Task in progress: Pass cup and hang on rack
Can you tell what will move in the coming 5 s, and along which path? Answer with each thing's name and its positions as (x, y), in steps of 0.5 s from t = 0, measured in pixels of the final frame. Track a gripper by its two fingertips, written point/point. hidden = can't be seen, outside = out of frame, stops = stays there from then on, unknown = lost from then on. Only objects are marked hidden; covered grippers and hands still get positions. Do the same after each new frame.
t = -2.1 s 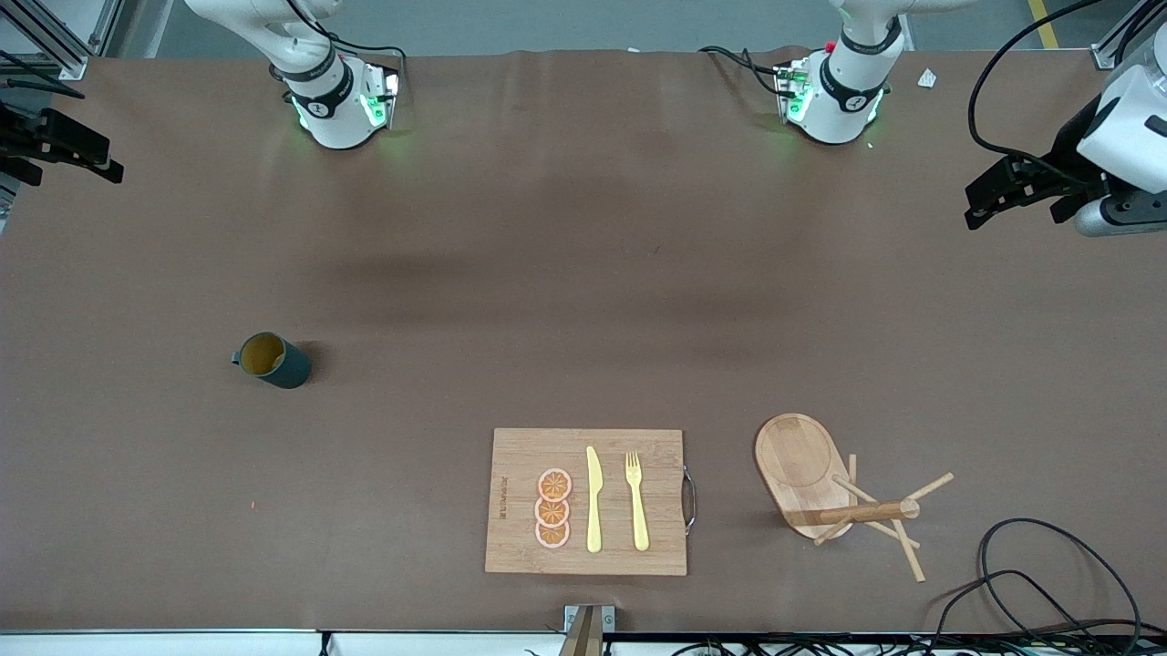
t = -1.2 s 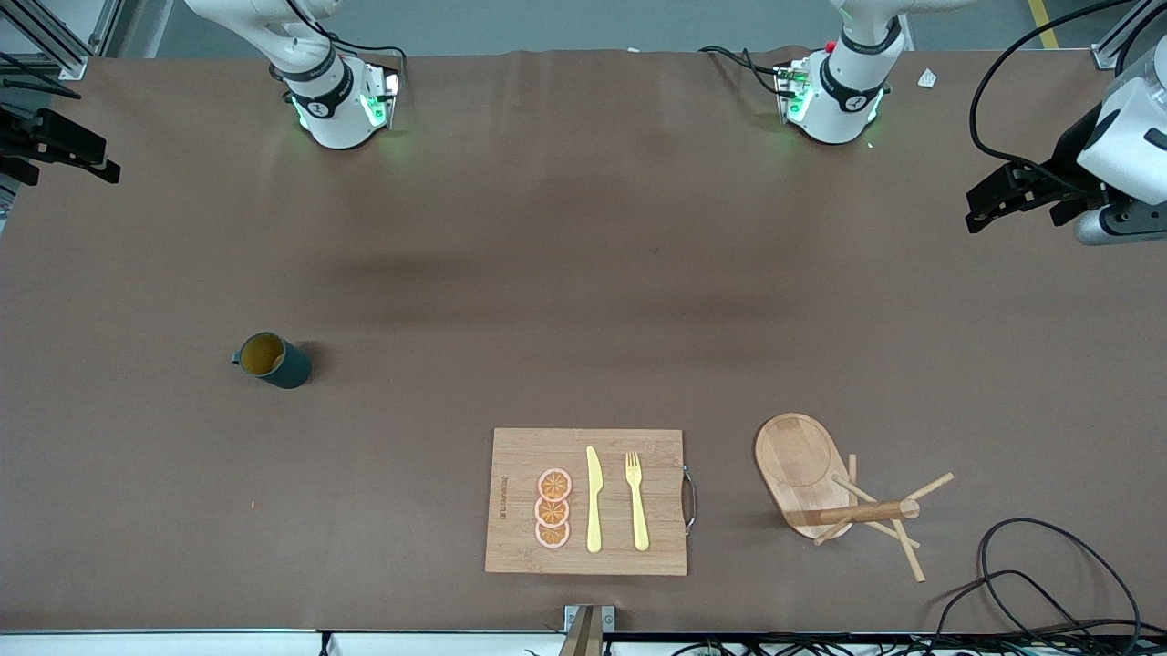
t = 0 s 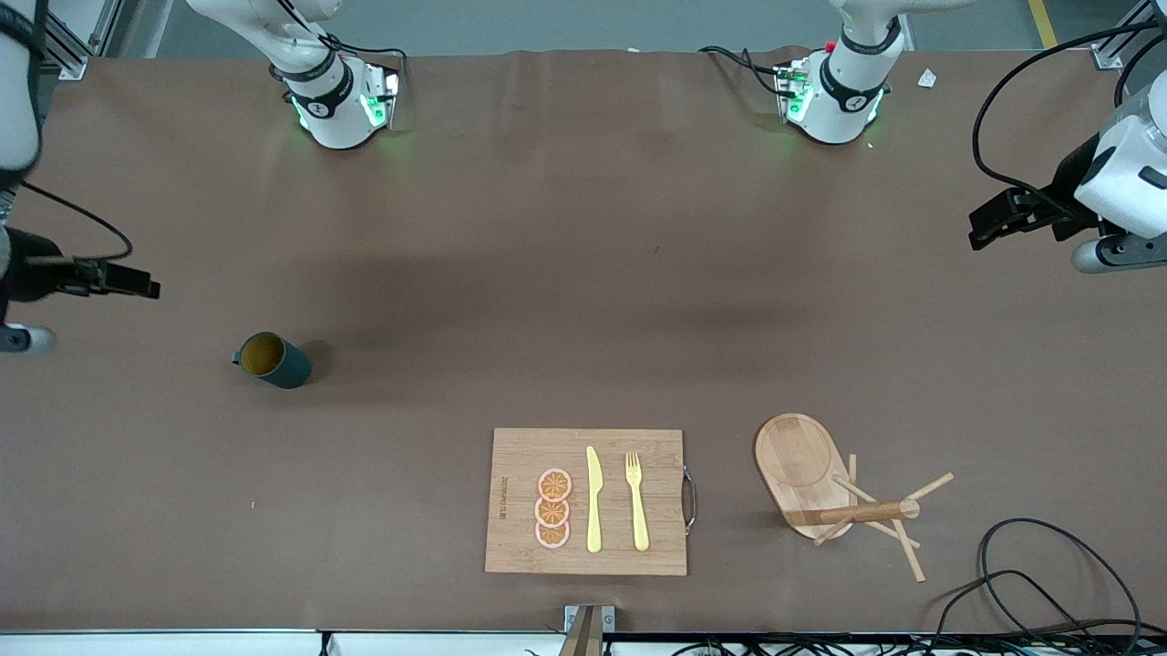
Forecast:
dark teal mug: (274, 361) (274, 361) (274, 361) (274, 361) (275, 360) (285, 352) (339, 335) (450, 312) (544, 299) (586, 303) (593, 312)
robot's left gripper: (975, 243)/(1052, 235) (977, 242)/(1054, 234) (987, 243)/(1065, 234) (985, 245)/(1063, 236) (980, 244)/(1058, 236) (982, 240)/(1060, 232) (983, 234)/(1063, 225) (983, 232)/(1063, 224) (983, 230)/(1063, 221) (982, 227)/(1063, 220) (942, 230)/(1019, 228)
robot's right gripper: (89, 287)/(153, 289) (162, 335)/(217, 332) (207, 357)/(255, 340) (220, 372)/(265, 352) (239, 374)/(263, 363) (259, 361)/(261, 360) (314, 339)/(316, 339) (439, 298)/(441, 298) (524, 289)/(526, 290) (567, 292)/(569, 293) (576, 299)/(578, 300)

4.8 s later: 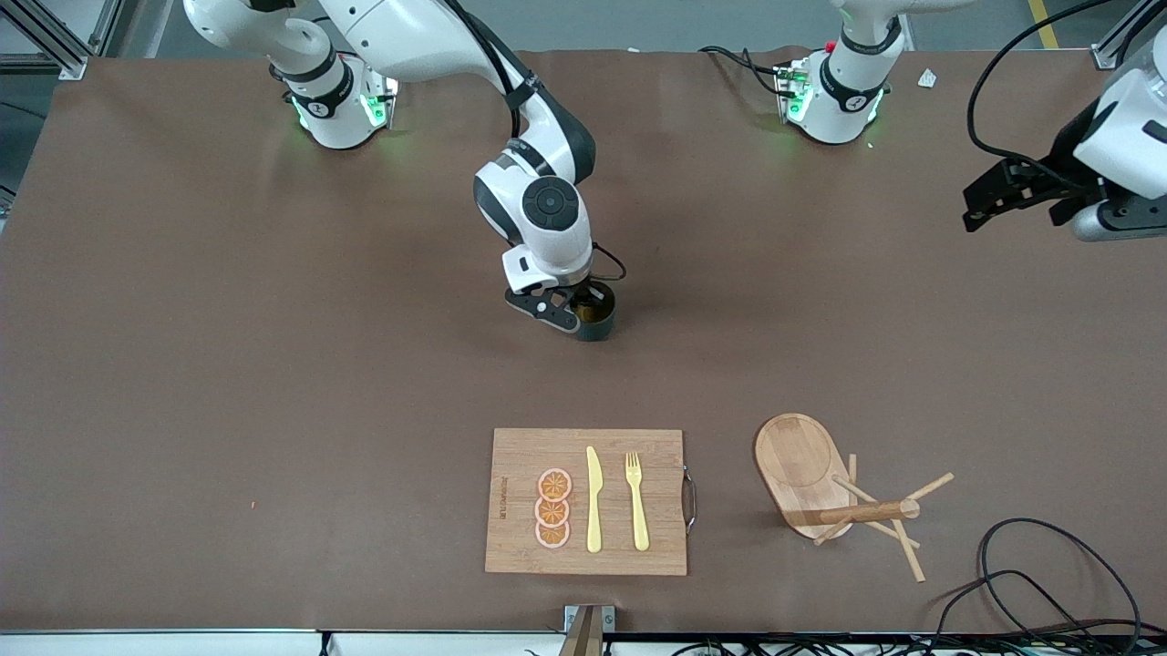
robot's left gripper: (968, 225)/(1047, 220) (861, 237)/(937, 245) (800, 258)/(872, 270) (740, 248)/(810, 260) (655, 220)/(721, 214) (606, 233)/(662, 215) (576, 235)/(618, 206) (561, 250)/(604, 225) (544, 270)/(587, 248) (545, 285)/(585, 268) (565, 298)/(600, 281)
robot's right gripper: (573, 299)/(575, 300) (571, 296)/(590, 305) (531, 288)/(580, 307) (339, 321)/(399, 324) (207, 331)/(272, 329) (58, 304)/(124, 303) (60, 305)/(132, 299) (95, 300)/(166, 294) (75, 274)/(147, 269) (73, 225)/(145, 221) (54, 192)/(129, 189)

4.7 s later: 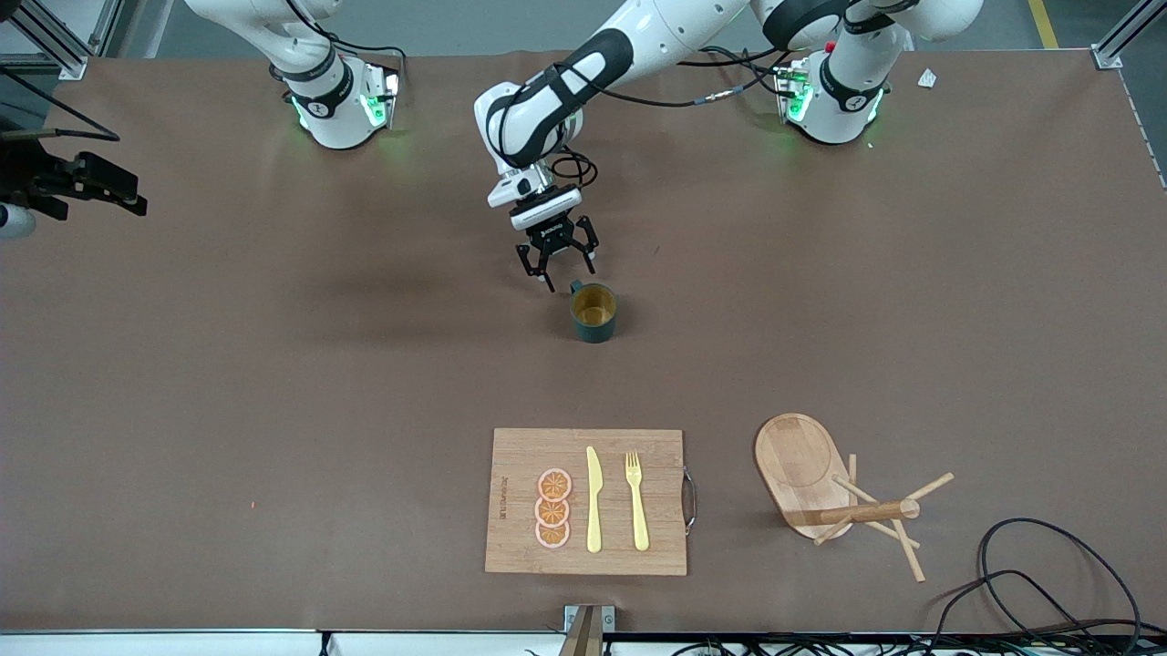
dark teal mug: (593, 312) (597, 316) (601, 320) (603, 324) (597, 317) (629, 298) (692, 291) (746, 341) (764, 396) (786, 440) (796, 451)
robot's left gripper: (553, 289)/(590, 272) (570, 303)/(603, 286) (581, 308)/(604, 296) (590, 308)/(600, 303) (581, 304)/(591, 298) (603, 284)/(613, 276) (671, 270)/(681, 260) (742, 328)/(747, 314) (775, 398)/(776, 383) (799, 435)/(798, 420) (807, 446)/(806, 432)
robot's right gripper: (69, 213)/(142, 209) (42, 180)/(118, 176) (20, 178)/(100, 175) (36, 188)/(113, 182) stops

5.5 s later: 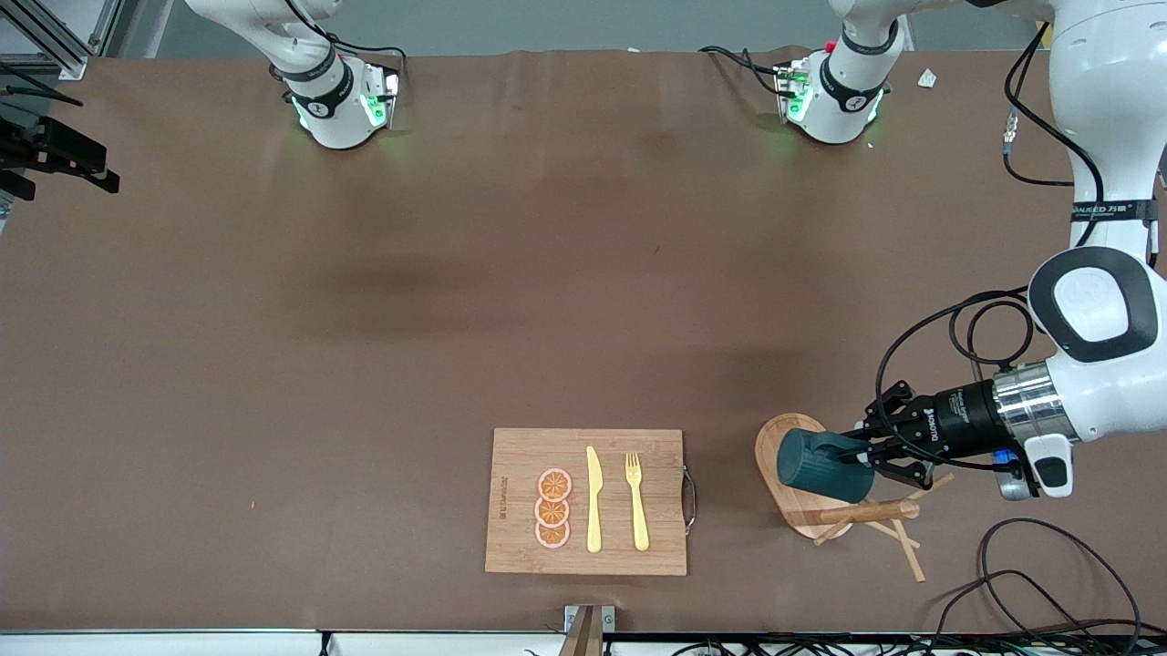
dark teal mug: (826, 465) (844, 472) (844, 474) (844, 475) (837, 487) stops
robot's left gripper: (840, 459)/(839, 444) (859, 466)/(857, 452) (858, 467)/(857, 453) (864, 469)/(862, 454) (885, 494)/(878, 442) (935, 436)/(946, 382) (980, 398)/(1024, 360) (1072, 309)/(1150, 293) (1043, 230)/(1126, 220) (1008, 201)/(1087, 192) (974, 210)/(1048, 200)

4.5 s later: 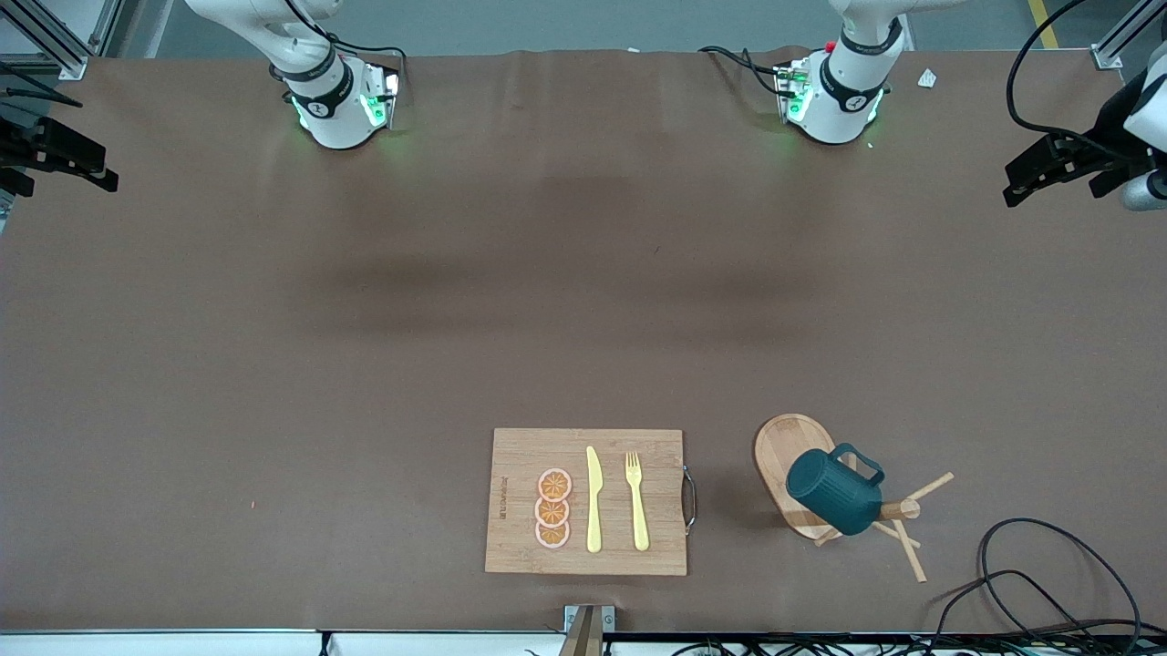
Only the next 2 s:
robot's left gripper: (1009, 201)/(1088, 192) (975, 210)/(1048, 199) stops

